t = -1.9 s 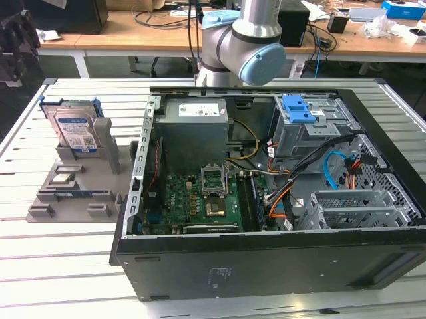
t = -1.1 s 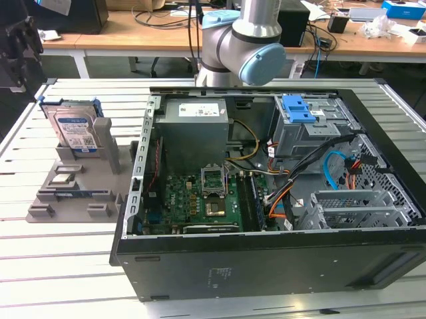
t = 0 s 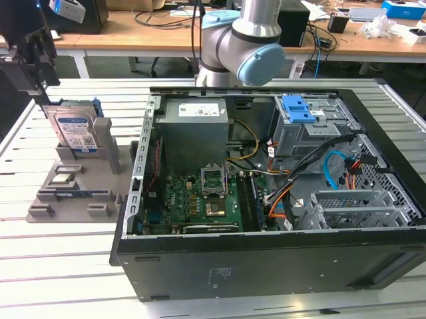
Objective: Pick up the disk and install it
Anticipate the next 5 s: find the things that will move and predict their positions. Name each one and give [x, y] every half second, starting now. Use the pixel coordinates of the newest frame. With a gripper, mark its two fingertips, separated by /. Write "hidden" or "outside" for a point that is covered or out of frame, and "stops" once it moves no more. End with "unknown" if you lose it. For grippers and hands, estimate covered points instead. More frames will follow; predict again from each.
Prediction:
gripper: [54, 87]/[46, 105] [58, 90]/[50, 107] [61, 94]/[54, 111] [64, 99]/[56, 116] [66, 103]/[58, 120] [67, 107]/[61, 125] [70, 111]/[63, 128] [70, 115]/[65, 127] stops

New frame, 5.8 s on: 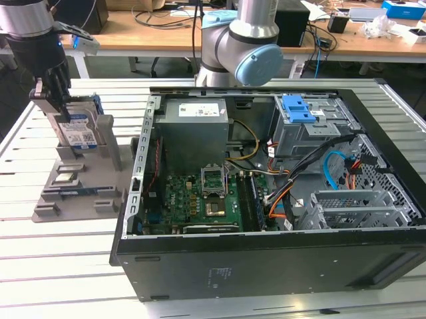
hard disk in blue caddy: [77, 124] [76, 121] [74, 118] [72, 114] [70, 111] [66, 104] [62, 96] [60, 91] [58, 86] [57, 80] [54, 74]
gripper: [69, 114]/[65, 123] [68, 111]/[64, 119] [67, 106]/[63, 115] [65, 102]/[62, 110] [64, 98]/[61, 106] [63, 93]/[59, 101] [58, 80]/[55, 88] [56, 74]/[52, 82] [54, 69]/[50, 77] [52, 64]/[48, 71] [49, 58]/[45, 65]

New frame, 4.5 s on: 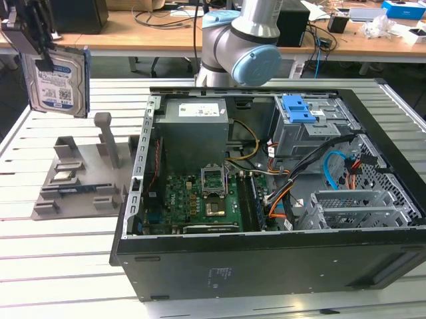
hard disk in blue caddy: [57, 80] [54, 74] [52, 68] [50, 63] [47, 55] [43, 45] [41, 39] [38, 33] [35, 28] [34, 24] [32, 20]
gripper: [52, 64]/[48, 71] [49, 58]/[45, 65] [47, 51]/[42, 58] [44, 44]/[39, 52] [41, 35]/[36, 42] [37, 27]/[32, 34] [34, 19]/[29, 25] [31, 12]/[26, 18] [28, 3]/[22, 10] outside/[18, 1] outside

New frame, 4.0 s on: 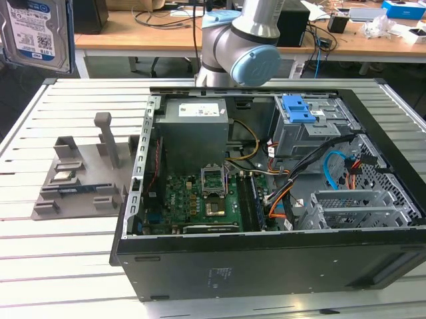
hard disk in blue caddy: [35, 28] [34, 24] [32, 20] [30, 16] [29, 13] [27, 11] [26, 8] [26, 7] [26, 7] [36, 7] [49, 7]
gripper: [28, 3]/[22, 10] outside/[18, 1] outside outside outside outside outside outside outside outside outside

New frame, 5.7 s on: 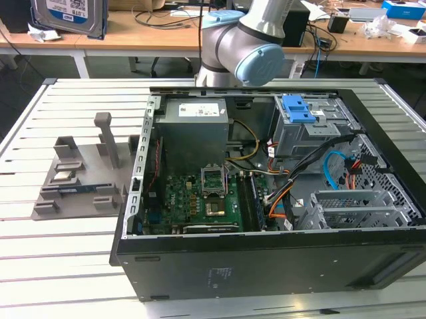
hard disk in blue caddy: [69, 7] [78, 7] [88, 7] [98, 7] [112, 7] [125, 7] [134, 7] [144, 7] [154, 7] [165, 7] [177, 7]

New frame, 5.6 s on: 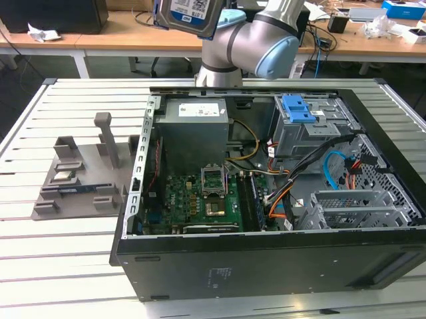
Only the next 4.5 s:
hard disk in blue caddy: [190, 7] [200, 7] [210, 7] [222, 7] [234, 7] [234, 7] [234, 8] [235, 9] [237, 11] [237, 12]

